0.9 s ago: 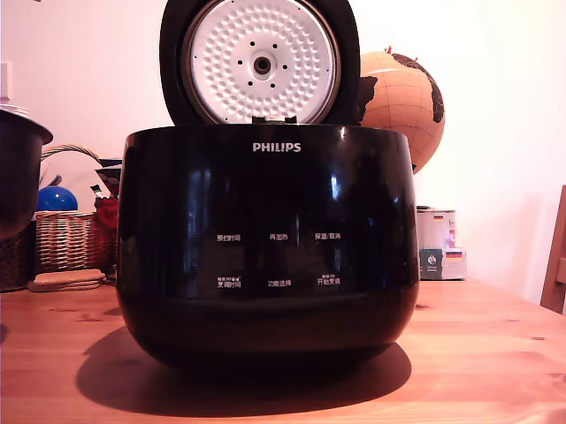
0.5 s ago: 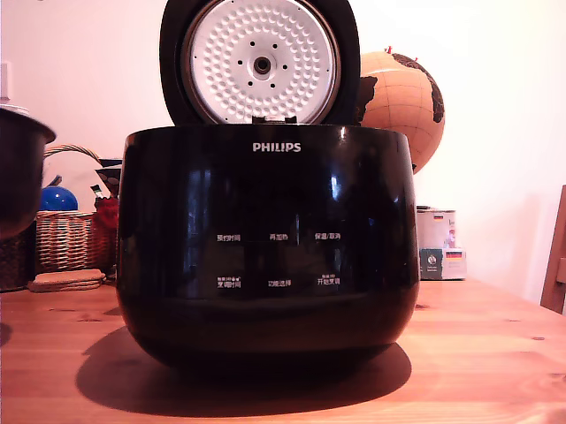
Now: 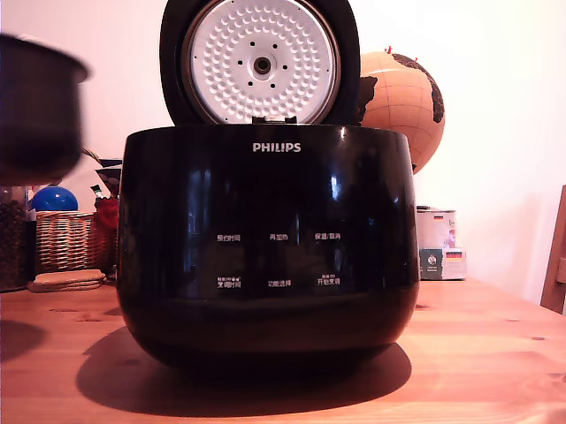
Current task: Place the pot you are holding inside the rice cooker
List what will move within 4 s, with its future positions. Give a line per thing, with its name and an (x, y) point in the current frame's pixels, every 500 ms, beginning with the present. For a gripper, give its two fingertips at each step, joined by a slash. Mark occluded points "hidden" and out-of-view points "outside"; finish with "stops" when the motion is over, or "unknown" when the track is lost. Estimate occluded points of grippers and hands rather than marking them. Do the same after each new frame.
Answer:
black inner pot: (18, 110) (66, 49) (170, 35) (233, 55) (244, 79) (254, 106) (259, 141) (262, 155) (263, 170)
black robot gripper: outside outside outside (200, 16)/(205, 11) (221, 49)/(227, 44) (240, 82)/(245, 77) (247, 115)/(251, 109) (252, 129)/(256, 122) (258, 116)/(262, 104)

